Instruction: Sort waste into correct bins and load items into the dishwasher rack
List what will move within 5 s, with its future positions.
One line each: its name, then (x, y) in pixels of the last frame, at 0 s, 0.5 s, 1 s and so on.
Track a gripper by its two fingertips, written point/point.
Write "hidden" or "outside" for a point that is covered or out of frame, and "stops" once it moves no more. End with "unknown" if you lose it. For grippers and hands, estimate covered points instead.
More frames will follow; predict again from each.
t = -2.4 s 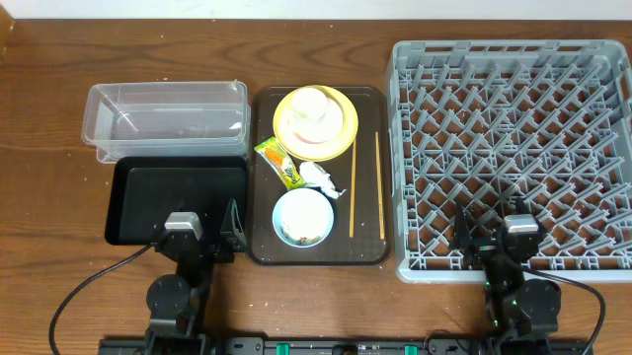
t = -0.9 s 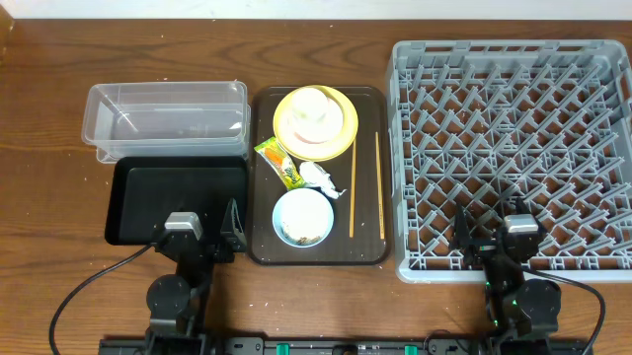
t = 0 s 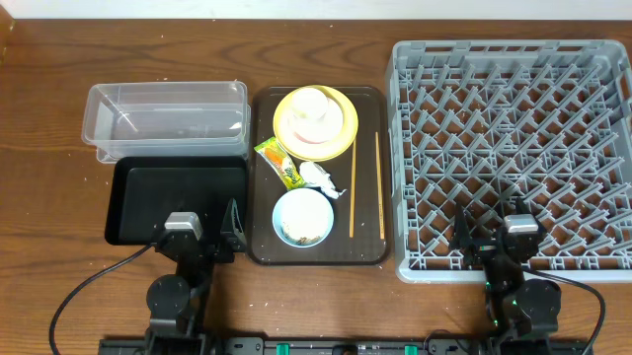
robot's left gripper: (182, 202)/(231, 201) (182, 202)/(231, 201) (182, 202)/(231, 201) (182, 202)/(231, 201) (182, 202)/(230, 201) (183, 204)/(233, 205) (200, 219)/(249, 215) (263, 191)/(280, 185) (269, 175)/(282, 174) (257, 163)/(275, 158) (264, 168)/(280, 164)

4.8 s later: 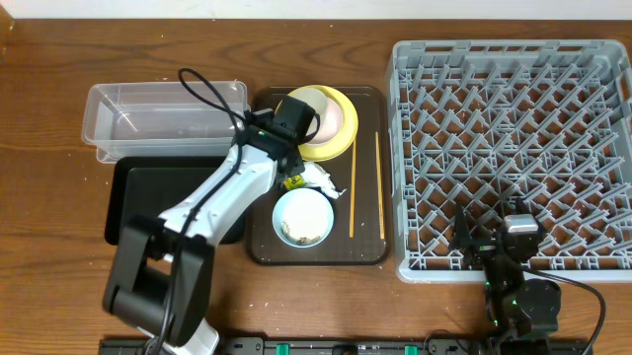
yellow-green snack wrapper: (279, 163) (279, 163) (280, 164) (271, 160) (245, 144) (221, 133) (197, 125) (194, 123) stops
robot's left gripper: (261, 166)/(278, 162) (265, 170)/(281, 166) (270, 171)/(280, 169) (274, 159)/(275, 159) (239, 121)/(240, 121) (186, 115)/(187, 114) (169, 121)/(179, 111) (177, 116)/(195, 100) (284, 155)/(307, 153) (302, 176)/(328, 180) (297, 169)/(322, 173)

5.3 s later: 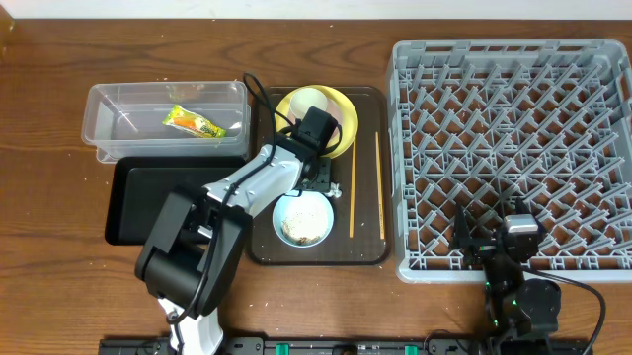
crumpled white napkin: (320, 178) (307, 166) (289, 146) hidden (213, 131) hidden (210, 130) stops
light blue bowl: (303, 217) (303, 217) (303, 217) (303, 217) (303, 217) (303, 217) (303, 217) (303, 217) (303, 217) (290, 215) (275, 213)
leftover rice: (303, 220) (303, 220) (303, 220) (303, 220) (303, 220) (303, 220) (303, 220) (303, 220) (303, 220) hidden (276, 217)
robot's left gripper: (296, 176)/(319, 179) (305, 166)/(309, 167) (239, 119)/(243, 118) (189, 108)/(195, 106) (186, 115)/(211, 106) (256, 153)/(276, 150) (326, 209)/(340, 212) (334, 215)/(342, 218) (327, 211)/(335, 214) (312, 211)/(321, 214) (299, 202)/(308, 205)

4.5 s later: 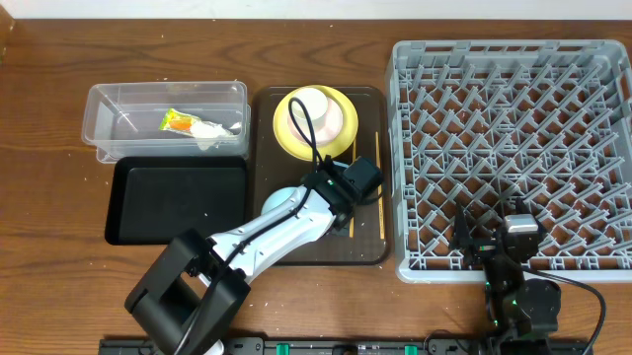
light blue bowl: (290, 215) (275, 213) (275, 213) (275, 213) (275, 212) (263, 204) (238, 186) (210, 180) (196, 184) stops
leftover rice: hidden (276, 217) (276, 217) (276, 217) (276, 216) (275, 215) hidden (195, 187) (189, 191) stops
robot's left gripper: (312, 211)/(321, 214) (299, 202)/(308, 205) (298, 211)/(307, 213) (297, 211)/(308, 214) (300, 213)/(305, 214) (296, 218)/(297, 219) (286, 187)/(287, 187) (219, 168)/(220, 168) (197, 166)/(198, 166) stops

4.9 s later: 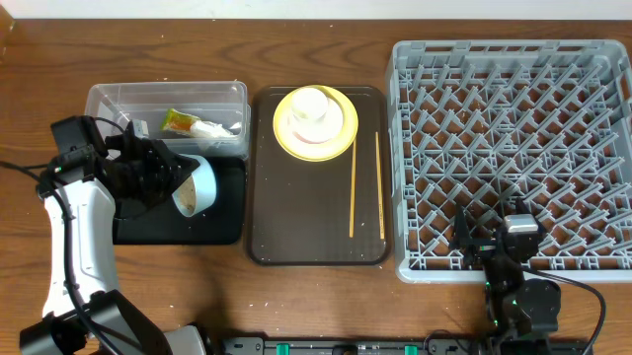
light blue bowl: (194, 185) (195, 186) (196, 193) (190, 181) (190, 181) (185, 175) (178, 169) (178, 170) (180, 172) stops
leftover rice: (186, 192) (187, 193) (187, 200) (182, 194) (176, 210) stops
robot's left gripper: (195, 164)/(195, 164) (195, 165)/(196, 164) (198, 173)/(199, 172) (188, 167)/(188, 167) (185, 175)/(186, 175) (178, 164)/(178, 164) (169, 164)/(169, 163) stops

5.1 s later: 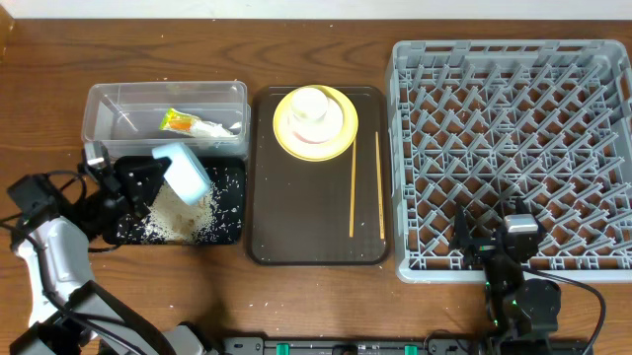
light blue bowl: (183, 174) (243, 188) (284, 207) (282, 212) stops
robot's left gripper: (172, 162)/(172, 162) (244, 174)/(244, 173) (308, 208)/(309, 208) (301, 207)/(305, 208) (286, 201)/(303, 203) (217, 192)/(235, 187) (169, 199)/(205, 181) stops
robot's right gripper: (458, 203)/(513, 200) (458, 203)/(513, 200) (458, 203)/(513, 200) (458, 203)/(513, 200) (458, 203)/(513, 200) (459, 203)/(513, 200) (459, 203)/(514, 200) (477, 184)/(537, 185) (387, 138)/(434, 134) (326, 176)/(332, 176) (335, 176)/(346, 175)

